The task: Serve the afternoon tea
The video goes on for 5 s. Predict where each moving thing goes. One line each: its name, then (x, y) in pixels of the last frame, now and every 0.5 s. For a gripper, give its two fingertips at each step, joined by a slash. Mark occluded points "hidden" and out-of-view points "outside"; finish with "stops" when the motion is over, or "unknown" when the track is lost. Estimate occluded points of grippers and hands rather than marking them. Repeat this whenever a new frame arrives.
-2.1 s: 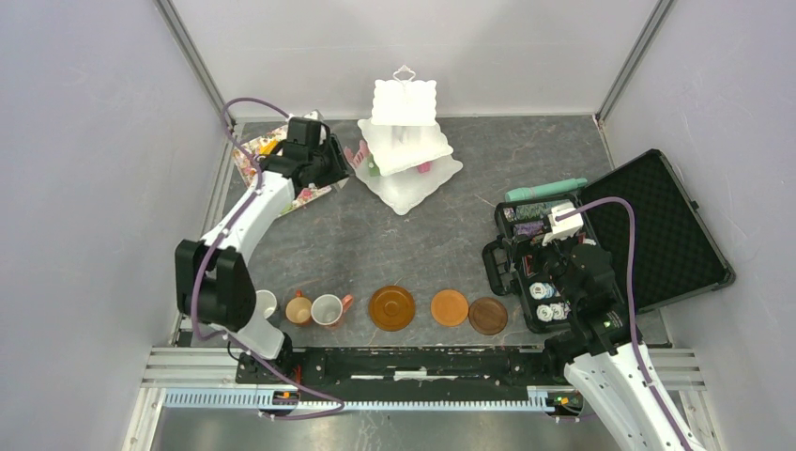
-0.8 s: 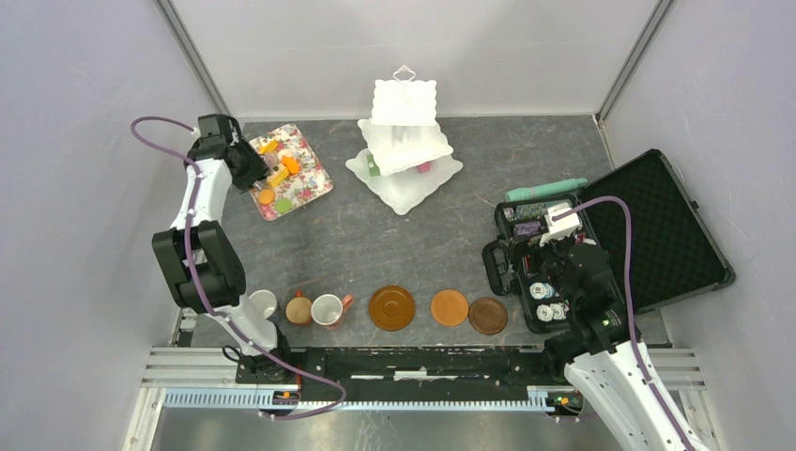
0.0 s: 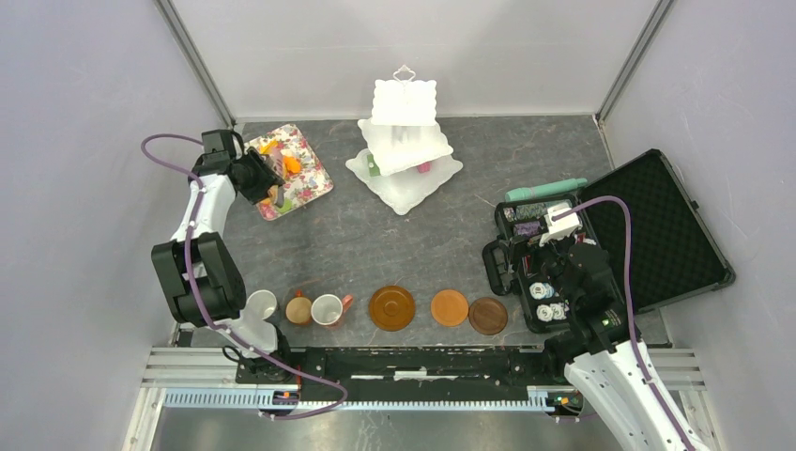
pink-tipped tongs: (277, 178) (267, 173) (272, 171) (274, 172) (275, 174) (275, 175) (281, 176) (330, 186) (382, 206) (412, 209) (419, 199)
yellow rectangular cake: (279, 177) (279, 177) (279, 177) hidden hidden hidden hidden (340, 167) (392, 182) hidden hidden
robot's left gripper: (272, 193)/(284, 182) (264, 189)/(278, 179) (262, 185)/(278, 178) (267, 190)/(282, 185) (267, 191)/(282, 186) (270, 193)/(282, 189) (270, 189)/(282, 186) (318, 195)/(330, 195) (370, 237)/(382, 237) (406, 214)/(418, 215) (412, 207)/(424, 208)

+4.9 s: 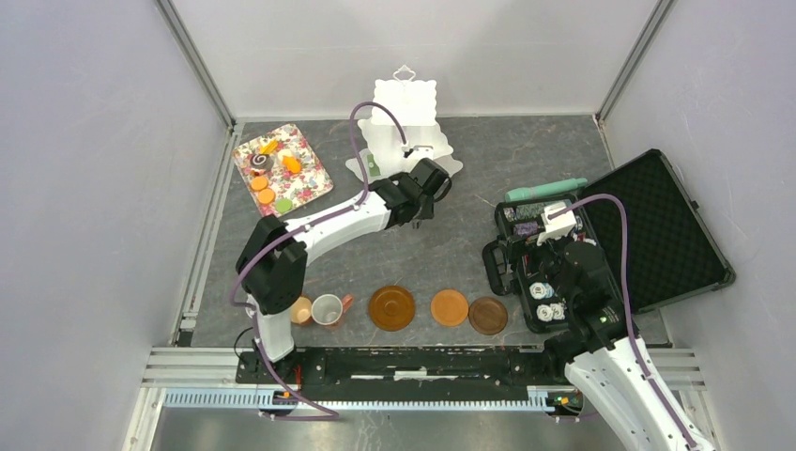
pink-tipped tongs: (420, 199) (417, 199) (415, 199) (380, 195) (310, 177) (274, 147) hidden (266, 141) (265, 143) (264, 141) (272, 133)
robot's left gripper: (413, 207)/(425, 207) (409, 209)/(420, 209) (406, 210)/(422, 211) (381, 210)/(395, 211) (286, 192)/(301, 187) (253, 142)/(267, 135) (258, 150)/(273, 145) (257, 150)/(274, 146) (256, 154)/(272, 150) (260, 156)/(272, 153) (259, 138)/(271, 134)

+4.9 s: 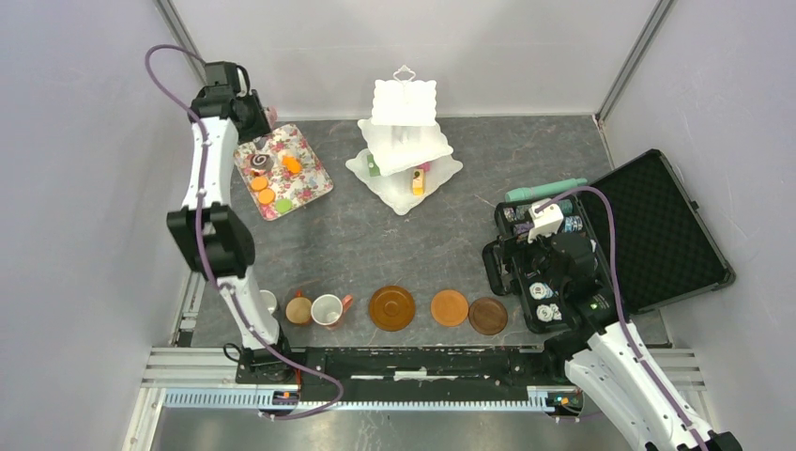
pink-tipped tongs: (265, 127) (320, 168) (372, 200) (380, 195) (383, 193) (378, 195) (346, 199) (286, 182) (289, 180) (292, 178) (290, 170)
yellow cake wedge: hidden (324, 159) (381, 190) (391, 188) (395, 185) stops
robot's left gripper: (258, 137)/(270, 133) (317, 194)/(329, 191) (363, 207)/(375, 205) (373, 205)/(384, 203) (374, 204)/(388, 200) (368, 204)/(384, 201) (341, 216)/(355, 212) (279, 200)/(290, 193) (275, 190)/(284, 184) (286, 188)/(295, 182) (284, 180)/(297, 172)

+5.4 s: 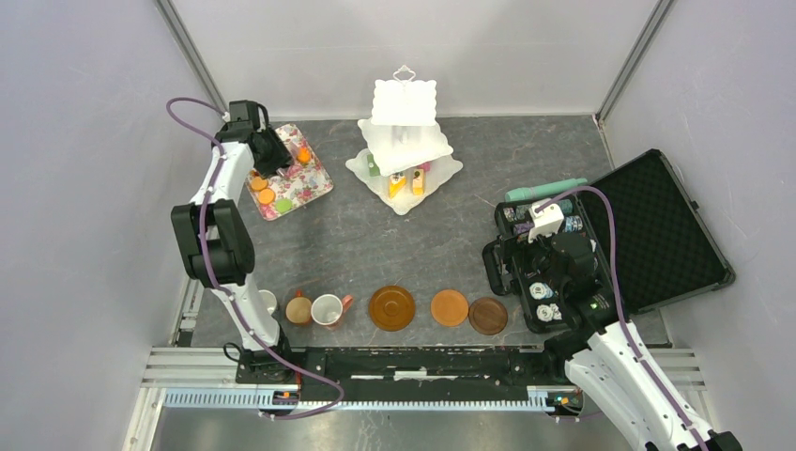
pink-tipped tongs: (285, 159) (281, 153) (280, 153) (285, 150) (343, 150) (364, 151) (370, 143) (364, 141) (310, 153) (263, 163) (258, 163)
cream-coloured pastry: hidden hidden hidden hidden (363, 128) (377, 133) stops
robot's left gripper: (279, 172)/(292, 163) (275, 167)/(289, 158) (278, 169)/(287, 163) (273, 153)/(282, 148) (337, 162)/(348, 159) (355, 166)/(366, 164) (358, 151)/(374, 148) (351, 149)/(368, 147) (311, 166)/(329, 164) (245, 184)/(261, 174) (247, 176)/(264, 166)
robot's right gripper: (497, 246)/(532, 234) (497, 246)/(532, 234) (497, 246)/(532, 234) (499, 246)/(534, 235) (507, 218)/(546, 207) (506, 217)/(546, 205) (506, 222)/(544, 212) (504, 230)/(542, 219) (503, 235)/(540, 224) stops

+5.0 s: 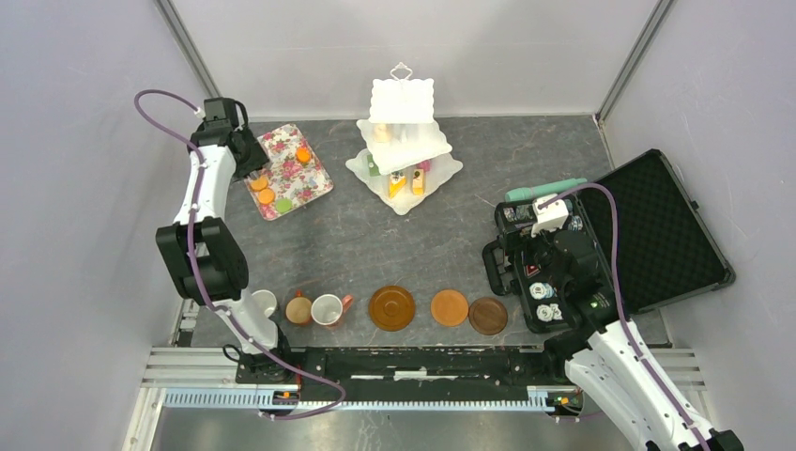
pink-tipped tongs: (257, 163) (265, 170) (273, 177) (276, 173) (279, 176) (280, 178) (281, 178) (281, 174) (279, 166) (277, 160) (288, 166)
robot's left gripper: (247, 175)/(264, 166) (247, 170)/(265, 160) (255, 195)/(280, 180) (259, 190)/(281, 179) (266, 194)/(284, 186) (268, 196)/(284, 190) (270, 196)/(281, 193) (271, 192)/(282, 188) (271, 178)/(282, 173) (274, 175)/(284, 170) (273, 170)/(283, 165)

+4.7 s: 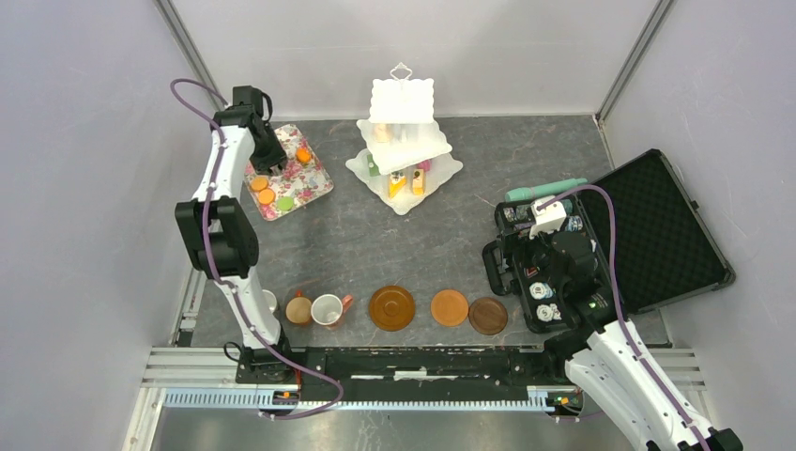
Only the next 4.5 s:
pink-tipped tongs: (276, 158) (295, 171) (308, 182) (311, 183) (315, 190) (315, 197) (307, 193) (301, 186) (321, 184) (366, 182)
chocolate swirl roll: hidden hidden hidden hidden hidden hidden hidden hidden (323, 154) (371, 153)
robot's left gripper: (273, 173)/(283, 168) (281, 175)/(292, 172) (298, 202)/(308, 199) (294, 201)/(317, 194) (297, 207)/(323, 196) (298, 217)/(323, 206) (305, 210)/(314, 206) (296, 201)/(306, 196) (311, 199)/(322, 196) (352, 201)/(364, 201)

